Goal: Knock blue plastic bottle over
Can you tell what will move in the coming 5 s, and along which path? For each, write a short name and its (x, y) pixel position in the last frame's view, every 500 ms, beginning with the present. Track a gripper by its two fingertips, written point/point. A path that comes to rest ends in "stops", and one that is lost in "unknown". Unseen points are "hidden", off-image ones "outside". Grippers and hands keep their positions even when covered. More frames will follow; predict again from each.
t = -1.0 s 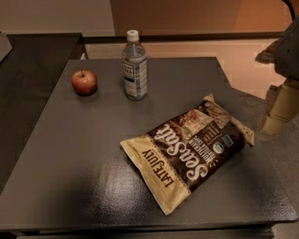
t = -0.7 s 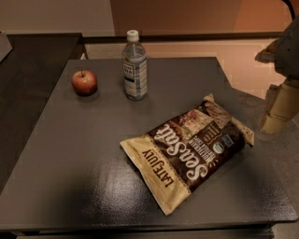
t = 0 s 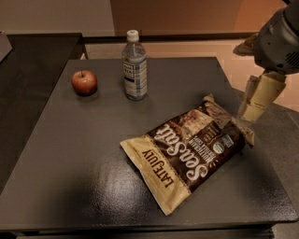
robot gripper: (241, 123)/(234, 51) (221, 114)/(216, 48) (201, 105)/(201, 43) (183, 96)/(184, 39) (165, 87)/(167, 35) (153, 85)/(157, 35) (141, 82)/(148, 35) (136, 83)/(142, 39) (132, 83)/(139, 42) (128, 73)/(135, 48) (127, 64)/(134, 49)

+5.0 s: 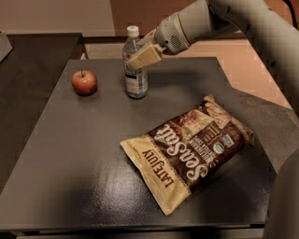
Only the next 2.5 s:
clear plastic bottle with blue label: (135, 66) (146, 62) (158, 58) (164, 65) (163, 71) (158, 78)
robot gripper: (127, 64)/(134, 49) (137, 61)/(143, 45) (147, 60)/(152, 45) (154, 68)/(157, 50) (155, 77)/(155, 58) (152, 85)/(150, 66)

